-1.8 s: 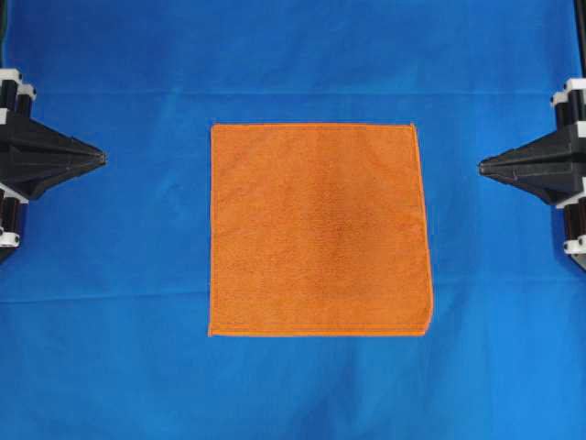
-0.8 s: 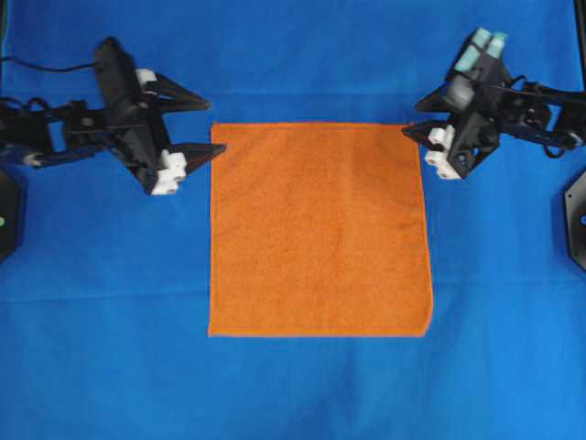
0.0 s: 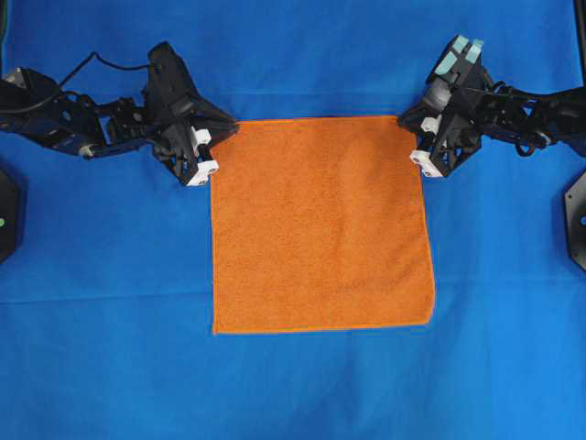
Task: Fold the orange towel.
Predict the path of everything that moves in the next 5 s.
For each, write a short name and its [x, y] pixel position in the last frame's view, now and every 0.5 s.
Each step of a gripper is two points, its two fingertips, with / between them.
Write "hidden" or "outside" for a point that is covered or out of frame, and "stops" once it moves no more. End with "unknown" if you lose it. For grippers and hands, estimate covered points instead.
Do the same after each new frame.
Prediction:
orange towel: [320, 225] [321, 225] [319, 223] [320, 245] [320, 266] [320, 271] stops
robot's left gripper: [231, 127]/[234, 134] [230, 130]/[232, 134] [225, 113]/[227, 117] [229, 192]/[229, 196] [226, 278]/[225, 282] [229, 307]/[228, 311] [226, 294]/[218, 341] [237, 235]/[233, 281] [229, 198]/[231, 239] [227, 214]/[229, 239] [229, 233]/[229, 237]
robot's right gripper: [403, 130]/[411, 118] [411, 128]/[419, 115] [417, 124]/[425, 111] [417, 200]/[422, 185] [422, 279]/[425, 262] [426, 319]/[427, 302] [421, 346]/[425, 294] [418, 273]/[429, 229] [418, 233]/[433, 191] [416, 236]/[431, 196] [419, 232]/[424, 215]

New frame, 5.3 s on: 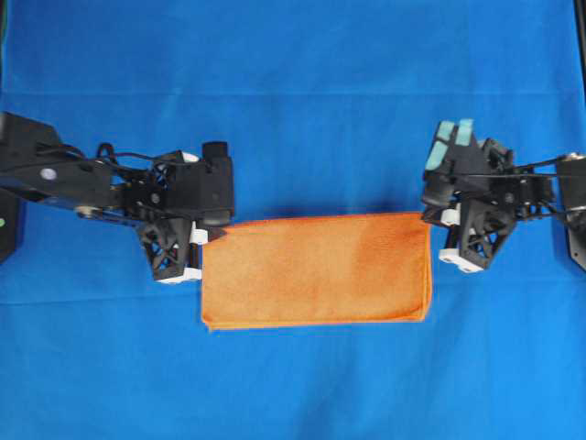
orange towel: [317, 271] [317, 236] [327, 211] [353, 195] [379, 192] [394, 197] [386, 209] [357, 211] [347, 213] [342, 214] [341, 214]
robot's left gripper: [224, 229]/[224, 234] [212, 212]/[212, 218] [226, 219]/[225, 225] [310, 264]/[309, 270] [351, 273]/[350, 279] [436, 288]/[435, 294] [364, 293]/[363, 298] [326, 291]/[326, 296] [326, 262]/[320, 322] [288, 253]/[280, 316] [230, 166]/[231, 228]
robot's right gripper: [422, 223]/[428, 206] [441, 204]/[446, 185] [436, 168]/[443, 150] [397, 85]/[407, 67] [367, 63]/[377, 44] [413, 69]/[424, 51] [347, 96]/[354, 78] [318, 103]/[324, 85] [308, 127]/[324, 73] [319, 134]/[332, 80] [395, 157]/[406, 99]

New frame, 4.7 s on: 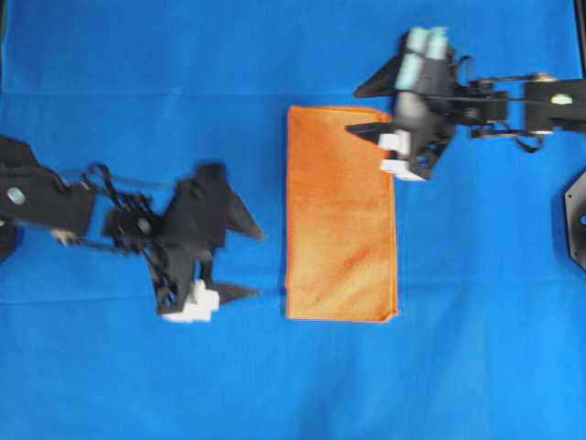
orange towel: [341, 214] [341, 214] [341, 214] [341, 214] [341, 214] [338, 212] [336, 207] [337, 194] [339, 196] [338, 223] [337, 245]
robot's left gripper: [265, 232]/[258, 295] [201, 149]/[202, 212] [184, 147]/[184, 210] [214, 134]/[217, 197] [278, 86]/[294, 137] [284, 92]/[298, 126] [292, 112]/[294, 117] [293, 93]/[295, 98] [294, 114]/[295, 119] [288, 211]/[288, 216] [289, 263]/[288, 268]
robot's right gripper: [345, 142]/[358, 85] [423, 167]/[432, 110] [438, 179]/[445, 122] [424, 155]/[437, 100] [389, 135]/[407, 87] [381, 136]/[398, 93] [382, 131]/[389, 116] [388, 112]/[395, 96] [390, 121]/[397, 103] [395, 214]/[399, 194] [391, 273]/[393, 254]

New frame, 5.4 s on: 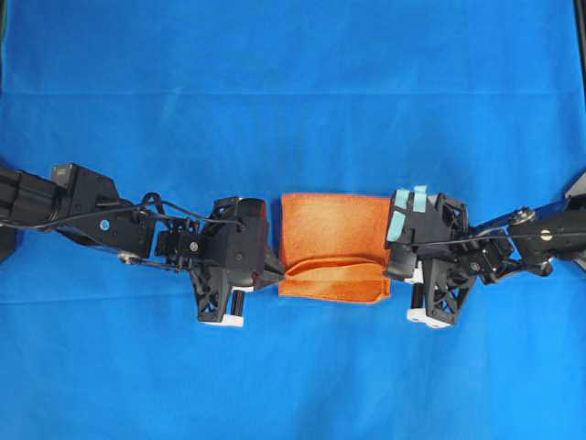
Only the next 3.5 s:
robot's left gripper: [286, 272]/[285, 278] [285, 247]/[278, 300] [257, 226]/[250, 277] [165, 174]/[159, 228] [95, 170]/[88, 221] stops
robot's right gripper: [385, 284]/[387, 265] [374, 312]/[378, 263] [403, 287]/[407, 232] [475, 243]/[474, 185] [508, 213]/[510, 157] [506, 204]/[511, 149] stops

